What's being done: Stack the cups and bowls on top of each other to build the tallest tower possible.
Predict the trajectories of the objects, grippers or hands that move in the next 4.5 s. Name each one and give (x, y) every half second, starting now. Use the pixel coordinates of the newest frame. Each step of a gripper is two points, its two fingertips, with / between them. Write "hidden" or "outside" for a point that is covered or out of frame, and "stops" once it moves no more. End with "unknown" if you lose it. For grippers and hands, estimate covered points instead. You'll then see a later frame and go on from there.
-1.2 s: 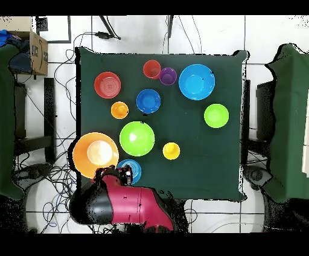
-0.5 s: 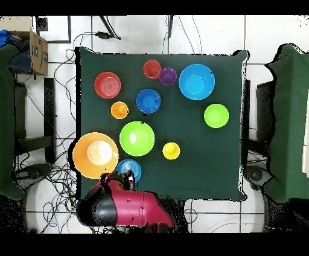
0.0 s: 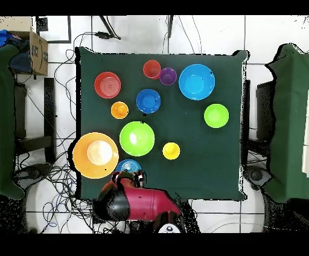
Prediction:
gripper: (129, 170)/(139, 170) (142, 174)/(151, 174) (149, 175)/(158, 176) (148, 174)/(158, 174) (149, 166)/(159, 166) (150, 162)/(159, 162) (151, 162)/(160, 162) (152, 159)/(161, 158) (152, 152)/(162, 151) (155, 144)/(165, 144)

